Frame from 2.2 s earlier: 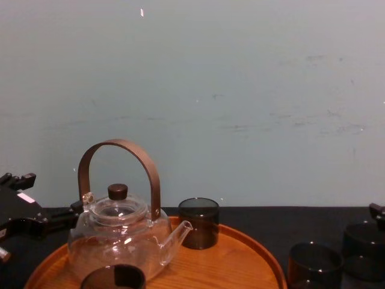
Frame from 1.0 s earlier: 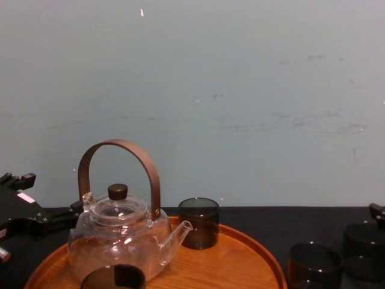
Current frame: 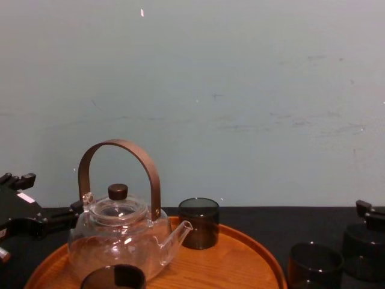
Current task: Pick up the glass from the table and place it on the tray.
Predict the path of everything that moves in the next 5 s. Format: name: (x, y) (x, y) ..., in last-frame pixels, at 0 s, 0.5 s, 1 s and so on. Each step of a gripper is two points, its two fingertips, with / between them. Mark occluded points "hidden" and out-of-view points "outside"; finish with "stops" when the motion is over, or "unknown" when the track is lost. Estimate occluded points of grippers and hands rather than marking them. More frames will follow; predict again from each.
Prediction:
right gripper: (360, 208)/(384, 187) (350, 225)/(384, 201) (325, 271)/(371, 243) (322, 287)/(369, 260) (319, 286)/(365, 262) (315, 272)/(359, 251) (304, 272)/(347, 252) (295, 272)/(338, 253) (290, 272)/(331, 253) (287, 276)/(327, 257) (287, 277)/(327, 258)

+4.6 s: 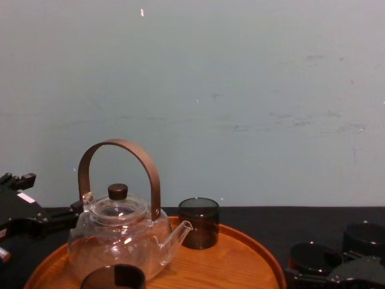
smoked glass cup: (315, 271) (315, 271) (315, 271) (316, 261) (287, 255) (251, 251) (227, 263) (202, 276) (195, 282) (193, 286) (192, 288)
right gripper: (287, 277)/(327, 258) (287, 276)/(327, 258) (289, 276)/(326, 259) (289, 264)/(327, 247) (261, 257)/(299, 238) (226, 252)/(264, 229) (199, 269)/(239, 244) (172, 286)/(214, 259) (165, 288)/(207, 269) (162, 288)/(204, 277) (161, 288)/(203, 280)

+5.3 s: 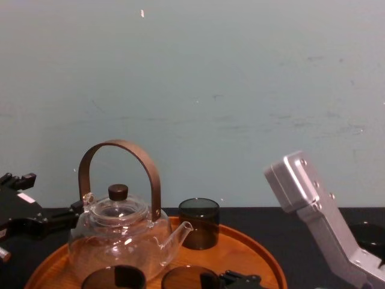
right gripper: (161, 288)/(203, 281) (159, 288)/(208, 267) (166, 286)/(214, 249) (182, 267)/(228, 232) (246, 256)/(289, 225) (305, 254)/(347, 228) (343, 257)/(371, 232) (369, 259)/(384, 235) outside outside outside

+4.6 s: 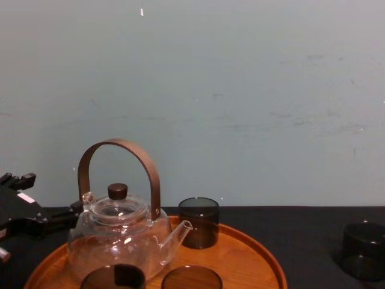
smoked glass cup: (367, 252) (367, 252) (367, 252) (364, 251) (364, 251) (364, 251) (362, 248) (355, 235) (333, 223) (296, 220) (269, 227)
right gripper: outside outside (356, 243)/(384, 226) (348, 242)/(384, 226) (345, 243)/(384, 229) (342, 247)/(382, 236) (342, 244)/(379, 235) (335, 230)/(371, 221) (312, 220)/(348, 208) (275, 218)/(310, 204) (248, 226)/(283, 210)

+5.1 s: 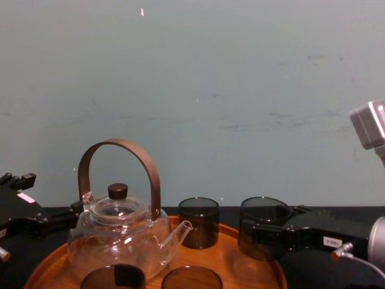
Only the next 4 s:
smoked glass cup: (264, 228) (253, 239) (247, 243) (242, 246) (238, 253) stops
right gripper: (244, 228)/(279, 212) (232, 238)/(267, 222) (227, 242)/(261, 225) (221, 245)/(256, 228) (219, 246)/(256, 227) (222, 243)/(259, 224) (236, 225)/(273, 207) (272, 206)/(309, 187) (339, 208)/(379, 192)

